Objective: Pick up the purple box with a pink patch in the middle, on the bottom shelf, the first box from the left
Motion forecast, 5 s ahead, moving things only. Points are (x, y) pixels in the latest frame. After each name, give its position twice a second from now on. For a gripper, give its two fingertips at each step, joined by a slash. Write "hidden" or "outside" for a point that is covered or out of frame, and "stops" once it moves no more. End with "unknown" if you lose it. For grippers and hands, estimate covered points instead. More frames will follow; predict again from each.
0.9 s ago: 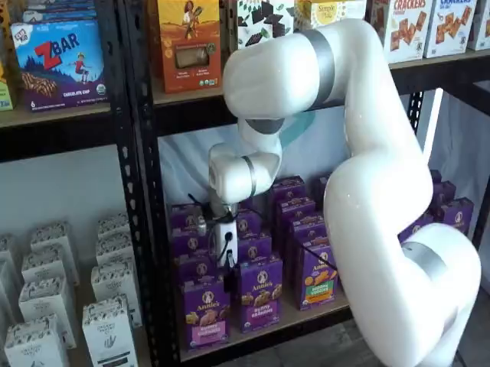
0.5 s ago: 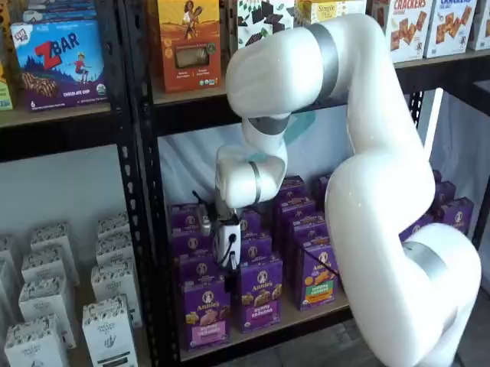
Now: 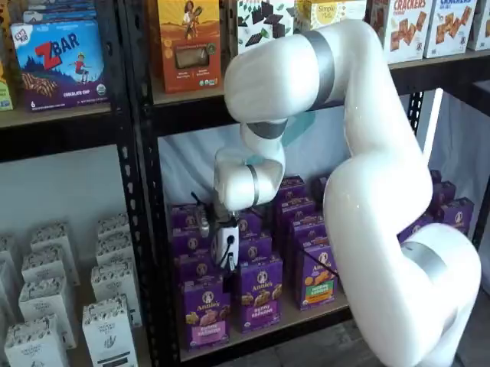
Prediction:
robot gripper: (230, 292)/(221, 271) (226, 296)/(217, 275) (223, 300)/(214, 280) (220, 306)/(211, 286) (218, 309)/(211, 289) (218, 309)/(212, 293) (219, 308)/(213, 295) (219, 307)/(214, 295) (220, 307)/(215, 295) stops

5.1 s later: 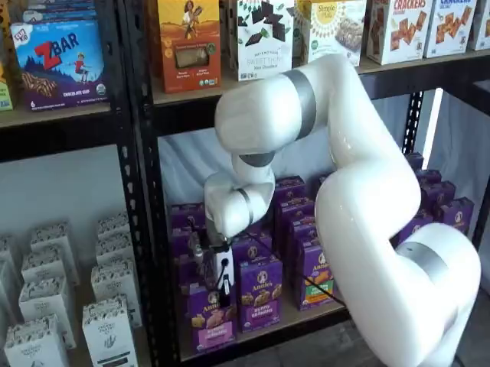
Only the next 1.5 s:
purple box with pink label: (213, 317) (218, 320) (225, 321) (234, 320)
robot gripper: (225, 307)/(220, 296) (230, 308)/(225, 297) (238, 307)/(232, 296) (247, 306)/(241, 294)

